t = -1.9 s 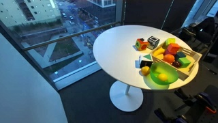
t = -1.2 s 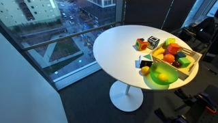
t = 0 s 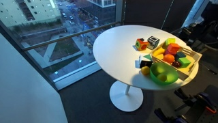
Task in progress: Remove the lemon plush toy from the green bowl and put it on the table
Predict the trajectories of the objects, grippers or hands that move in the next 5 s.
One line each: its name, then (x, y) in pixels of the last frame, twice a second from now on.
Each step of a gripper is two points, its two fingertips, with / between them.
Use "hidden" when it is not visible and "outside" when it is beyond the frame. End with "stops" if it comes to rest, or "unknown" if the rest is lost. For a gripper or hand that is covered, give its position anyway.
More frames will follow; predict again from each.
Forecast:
gripper: (200, 40)/(189, 46) (193, 43)/(183, 49) (188, 54)/(179, 60) (183, 62)/(174, 70) (180, 64)/(171, 72) (180, 64)/(171, 72) (178, 64)/(169, 72) (172, 67)/(164, 74) (170, 71)/(162, 78) (168, 72)/(160, 80) (167, 74)/(159, 81)

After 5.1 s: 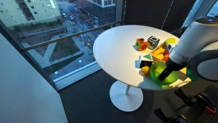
yellow lemon plush toy: (163, 77) (163, 77) (163, 77) (163, 77) (164, 75) (167, 69) (172, 61) (176, 55) (175, 54) (169, 55) (161, 57)
gripper: (167, 74)/(159, 81) (165, 72)/(157, 79) (165, 72)/(157, 79) (163, 74)/(158, 79) (163, 72)/(158, 77) (165, 67)/(160, 72) (171, 59)/(165, 63) (177, 52)/(171, 55) (175, 52)/(169, 55) (170, 53)/(164, 56) (162, 55)/(157, 59)

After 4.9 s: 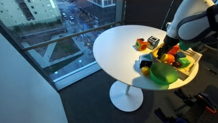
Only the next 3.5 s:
yellow lemon plush toy: (163, 57) (155, 58) (153, 60) (151, 61) stops
gripper: (164, 55)/(159, 58) (158, 55)/(153, 59) (157, 57)/(150, 62) (160, 56)/(152, 62) (170, 53)/(161, 58) (182, 49)/(174, 54) (199, 44)/(190, 50) (211, 37)/(202, 43)

